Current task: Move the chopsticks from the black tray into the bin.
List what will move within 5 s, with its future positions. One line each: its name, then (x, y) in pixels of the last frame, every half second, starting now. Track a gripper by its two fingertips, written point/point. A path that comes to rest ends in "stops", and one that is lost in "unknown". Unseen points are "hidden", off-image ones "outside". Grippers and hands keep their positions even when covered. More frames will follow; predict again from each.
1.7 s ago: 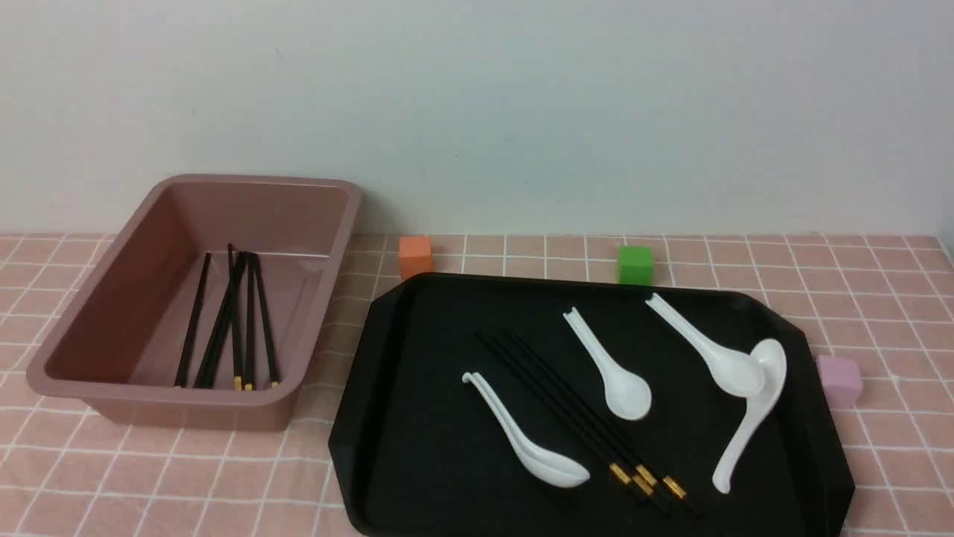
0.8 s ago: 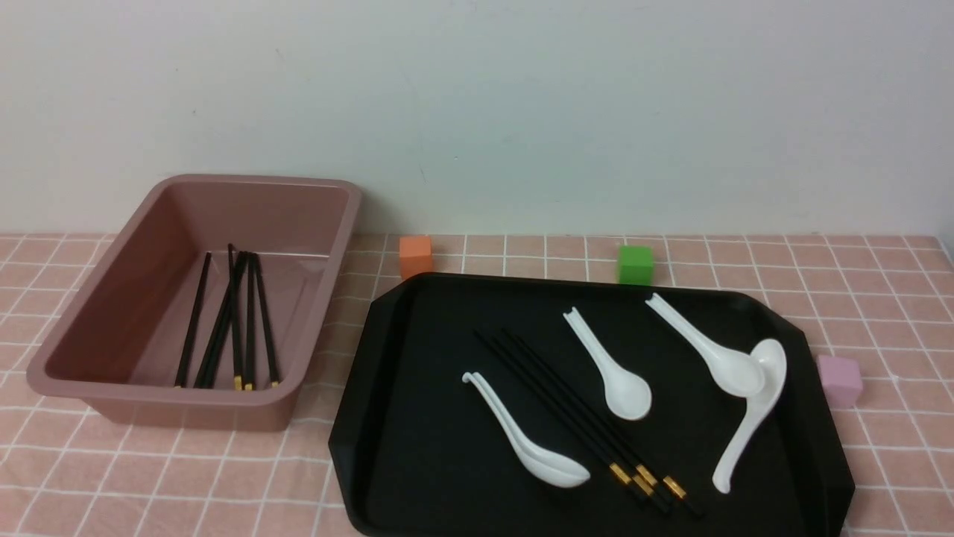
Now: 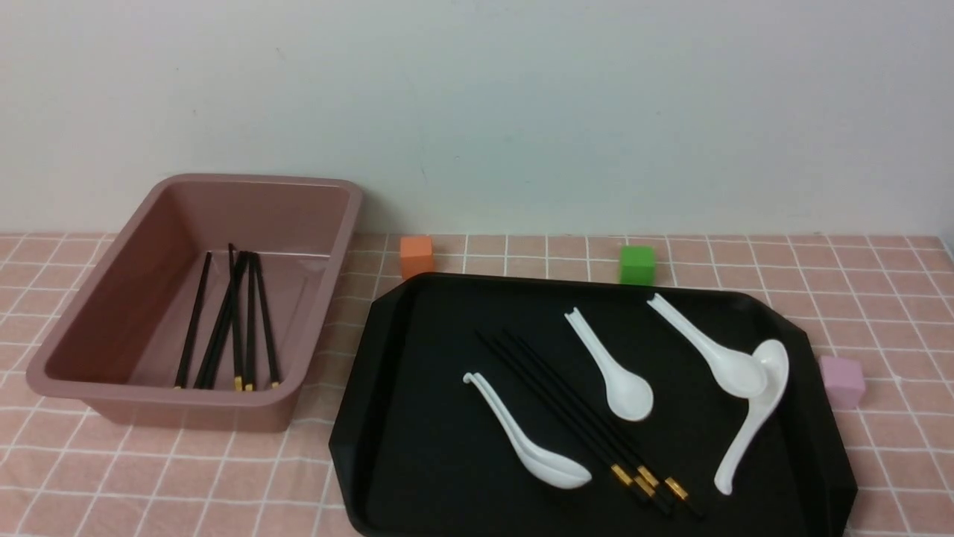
robot's right gripper: outside (864, 495)/(870, 494) (672, 484)/(681, 479) (624, 478)/(656, 461) (626, 474)/(658, 459) (627, 467)/(659, 452) (625, 471)/(657, 457) (628, 480)/(659, 465) (648, 445)/(679, 428) (680, 498)/(712, 479) (677, 515)/(709, 496)

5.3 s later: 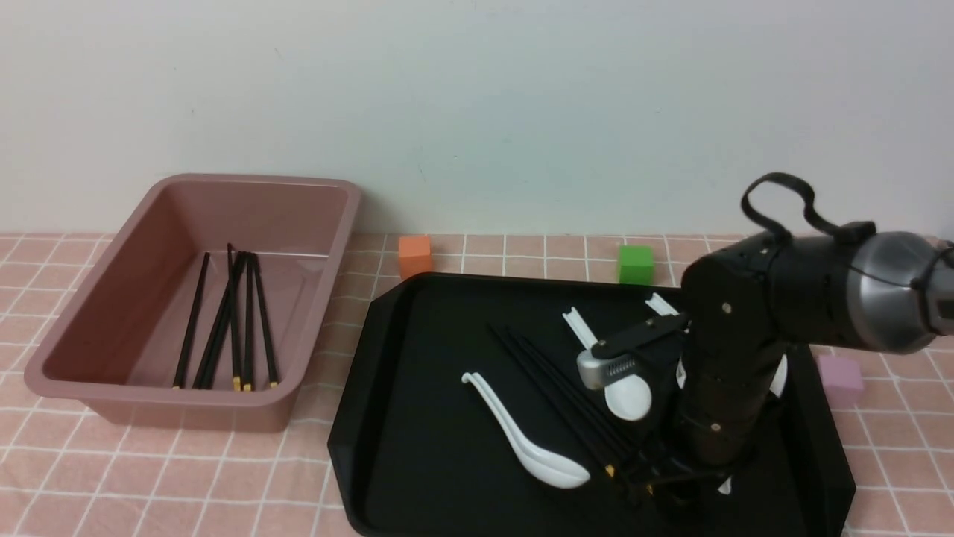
black chopstick with gold band: (593, 419) (595, 419) (592, 419) (591, 416) (592, 416) (592, 416) (593, 415) (595, 414) (600, 413) (602, 387) (507, 277)
black chopstick with gold band: (610, 424) (613, 424) (610, 424) (613, 424) (613, 424) (613, 424) (613, 423) (615, 421) (618, 421) (613, 397) (515, 289)
robot's right gripper: (664, 514)/(695, 496) (682, 519)/(713, 500) (669, 523)/(701, 505) (672, 479)/(705, 458) (653, 474)/(687, 455) (647, 467)/(682, 448) (637, 455)/(671, 437) (635, 468)/(669, 451) (635, 475)/(665, 460) (653, 479)/(668, 471) (505, 334)/(522, 327)

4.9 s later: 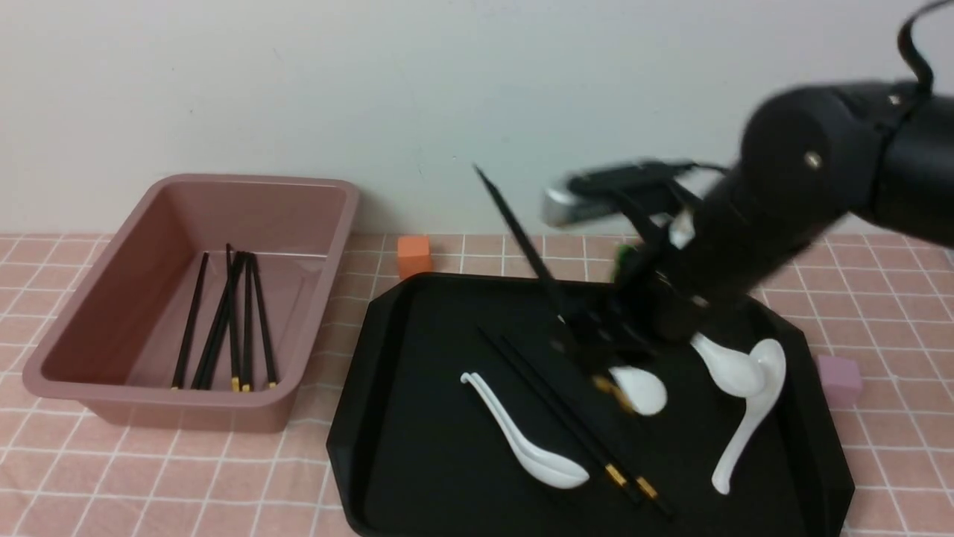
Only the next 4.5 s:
black chopstick with gold band: (552, 289) (328, 226) (194, 217) (196, 291) (197, 321) stops
black chopstick with gold band: (559, 301) (337, 241) (216, 228) (244, 288) (255, 312) stops
robot's right gripper: (588, 378)/(605, 372) (240, 251)/(259, 245) (215, 274)/(263, 254) (334, 120)/(350, 112) (610, 241)/(610, 241) (747, 279)/(747, 279) outside outside stops

